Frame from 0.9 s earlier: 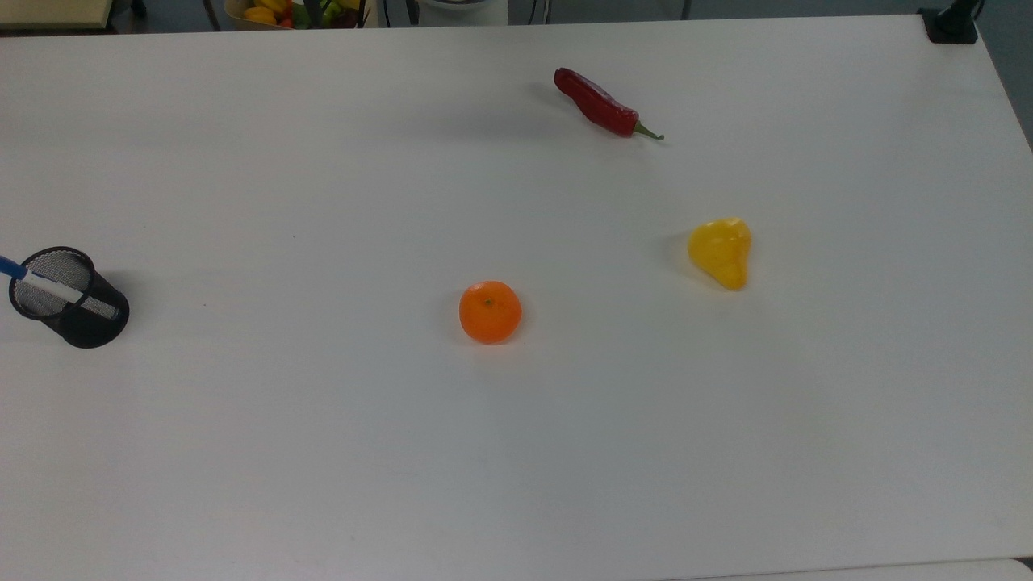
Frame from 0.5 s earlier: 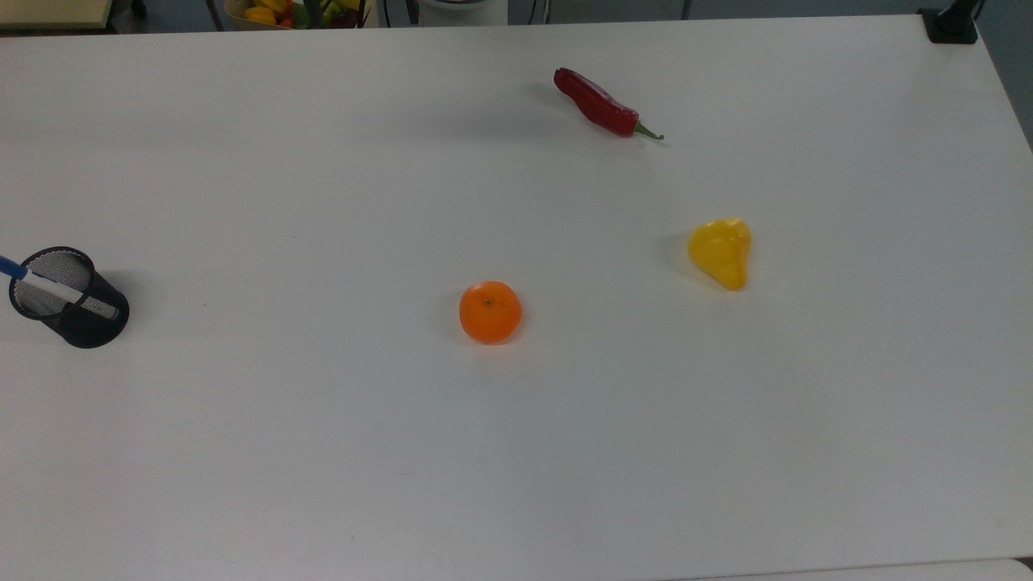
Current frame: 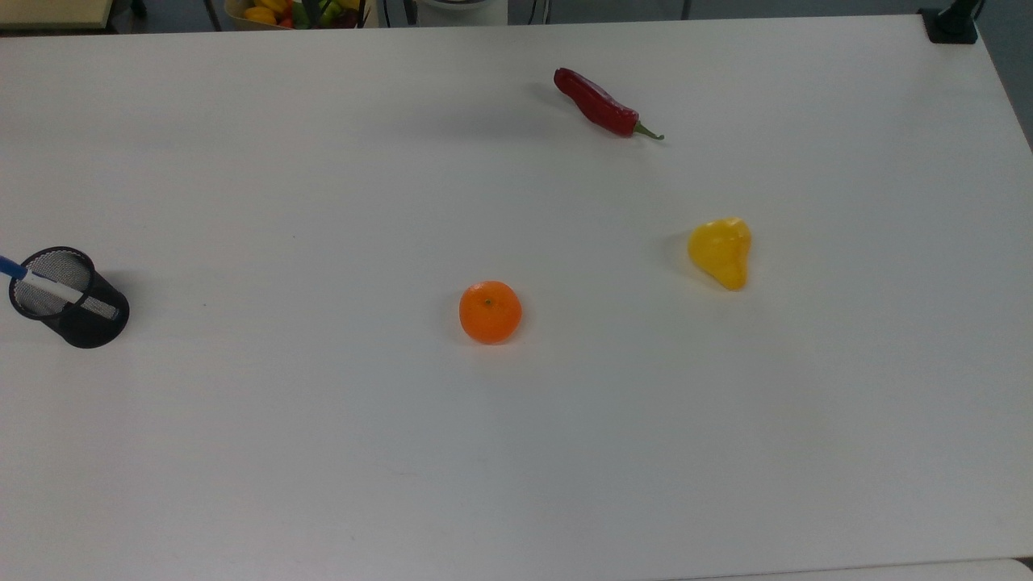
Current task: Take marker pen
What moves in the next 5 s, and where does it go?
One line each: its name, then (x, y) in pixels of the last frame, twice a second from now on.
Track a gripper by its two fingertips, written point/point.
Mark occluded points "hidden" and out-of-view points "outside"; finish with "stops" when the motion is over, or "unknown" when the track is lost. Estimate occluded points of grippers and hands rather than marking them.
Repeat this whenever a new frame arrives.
blue and white marker pen: (55, 287) (55, 287) (55, 287) (55, 287) (55, 287) (55, 287) (55, 286) (60, 272) (37, 257) (11, 200) (55, 121)
black mesh pen holder: (69, 297) (69, 297) (69, 297) (69, 297) (69, 297) (69, 297) (70, 295) (79, 271) stops
black two-finger gripper: outside outside (15, 84)/(66, 131) (0, 131)/(18, 184) (11, 192)/(22, 242) (21, 239)/(26, 281) (9, 259)/(11, 284) (5, 264)/(3, 275) (0, 247)/(0, 258) outside (18, 65)/(15, 77)

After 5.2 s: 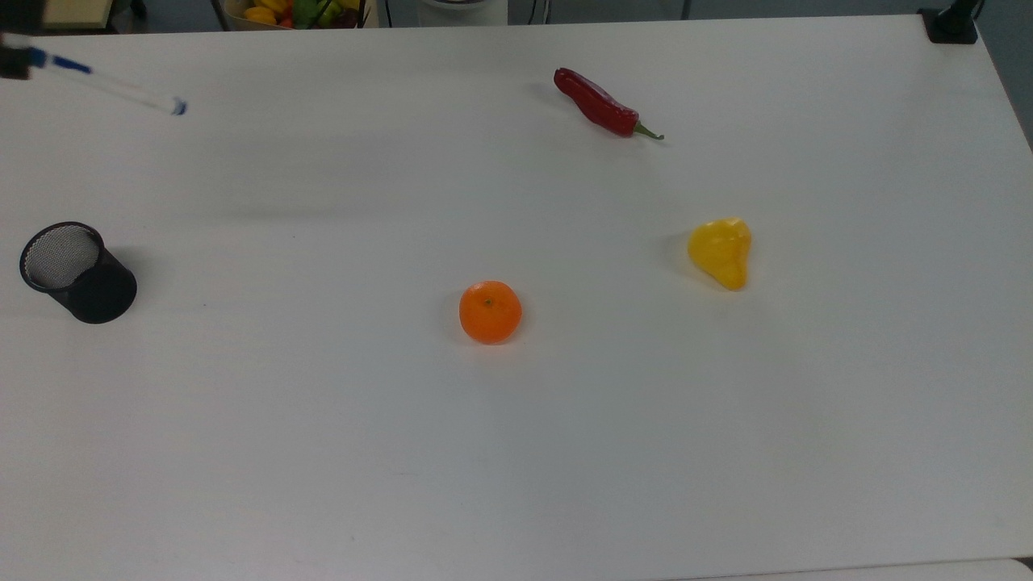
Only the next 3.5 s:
blue and white marker pen: (97, 79) (277, 58) (394, 79) (445, 121) (468, 173) (479, 202) stops
black two-finger gripper: (18, 65)/(15, 77) (231, 81)/(239, 90) (378, 137)/(398, 137) (445, 191)/(463, 188) (466, 231)/(485, 228) (458, 235)/(497, 232) (419, 186)/(500, 182) (374, 46)/(466, 48)

